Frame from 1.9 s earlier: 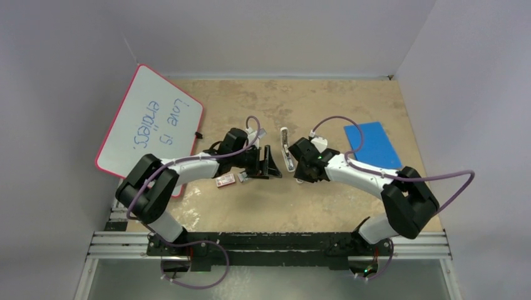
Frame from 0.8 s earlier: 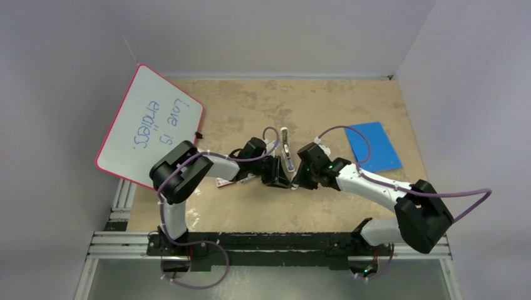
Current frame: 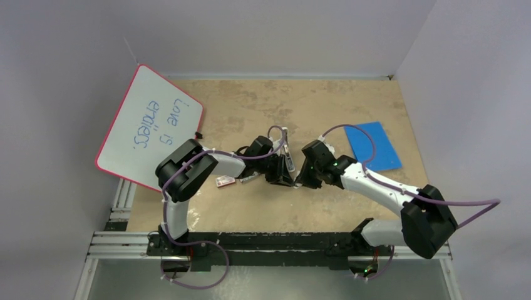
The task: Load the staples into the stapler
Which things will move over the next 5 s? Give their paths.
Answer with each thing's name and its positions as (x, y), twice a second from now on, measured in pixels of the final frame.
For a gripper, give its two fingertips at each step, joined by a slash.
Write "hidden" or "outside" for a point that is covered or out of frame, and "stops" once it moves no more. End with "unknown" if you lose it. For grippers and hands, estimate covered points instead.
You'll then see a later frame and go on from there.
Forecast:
robot's left gripper: (291, 184)/(293, 184) (292, 183)/(295, 183) (293, 187)/(294, 187) (291, 189)/(293, 189) (287, 179)/(293, 178) (290, 179)/(292, 178) (290, 180)/(290, 180) (287, 182)/(288, 182) (285, 185)/(286, 185) (283, 189)/(284, 189) (289, 187)/(290, 187)
robot's right gripper: (296, 181)/(300, 183) (297, 181)/(302, 183) (297, 182)/(301, 184) (297, 170)/(301, 172) (295, 173)/(299, 174) (294, 175)/(298, 177) (297, 176)/(301, 178) (298, 175)/(302, 177) (298, 175)/(302, 176) (296, 165)/(309, 171) (295, 170)/(308, 176)

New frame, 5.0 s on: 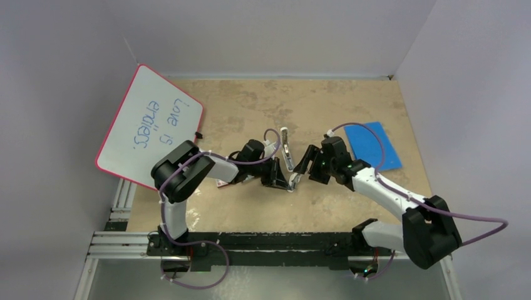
small white stapler piece: (295, 180) (295, 180) (296, 180) (304, 164) (303, 158) (303, 158) hidden (303, 158) stops
robot's left gripper: (289, 187)/(290, 187) (290, 187)/(291, 187) (288, 187)/(292, 187) (281, 168)/(289, 169) (258, 160)/(267, 159) (254, 163)/(263, 163) (231, 161)/(245, 158) (211, 160)/(228, 156) stops
robot's right gripper: (294, 170)/(308, 176) (292, 173)/(301, 178) (294, 176)/(299, 178) (303, 162)/(308, 163) (299, 158)/(307, 158) (299, 153)/(310, 154) (268, 152)/(277, 151) (242, 165)/(249, 162) (247, 170)/(251, 169) stops

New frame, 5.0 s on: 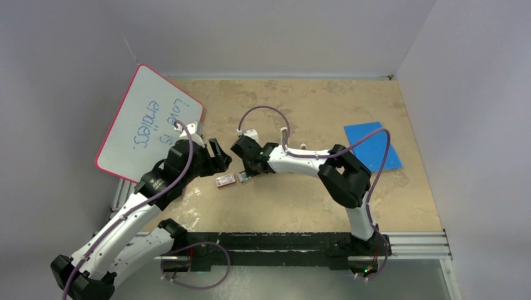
robot's left gripper: (213, 161)/(230, 158) (213, 161)/(230, 158) (213, 162)/(231, 159) (213, 162)/(231, 159) (213, 162)/(231, 159) (217, 172)/(234, 168) (221, 182)/(237, 179) (227, 191)/(240, 188) (223, 189)/(237, 185) (216, 188)/(232, 183) (216, 189)/(232, 184)
robot's right gripper: (251, 171)/(254, 170) (250, 172)/(253, 171) (249, 172)/(254, 170) (250, 171)/(252, 170) (245, 163)/(251, 162) (248, 158)/(251, 157) (256, 162)/(258, 162) (258, 176)/(260, 175) (251, 171)/(256, 169) (244, 181)/(250, 178) (245, 180)/(251, 177)

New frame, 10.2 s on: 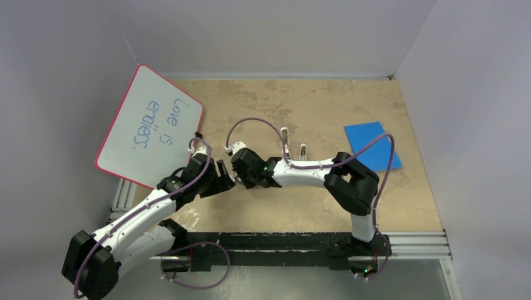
robot's right gripper: (244, 181)/(247, 179) (248, 179)/(251, 176) (271, 200)/(274, 198) (264, 195)/(277, 189) (270, 194)/(278, 193) (274, 199)/(282, 199) (277, 201)/(283, 201) (275, 200)/(279, 200) (274, 200)/(279, 199) (276, 197)/(278, 197) (277, 196)/(279, 196)

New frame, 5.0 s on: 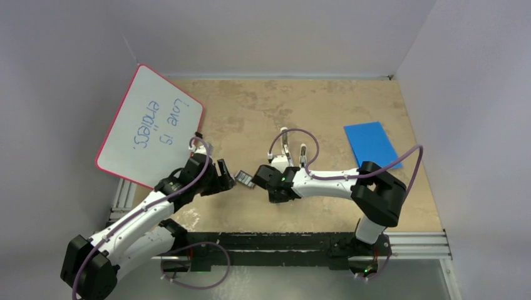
robot's left gripper: (219, 187)/(234, 182) (220, 188)/(236, 184) (231, 182)/(246, 179) (235, 180)/(249, 176) stops
robot's right gripper: (277, 197)/(279, 197) (279, 167)/(281, 167) (288, 146)/(291, 146) (287, 149)/(289, 149) (287, 152)/(289, 151) stops

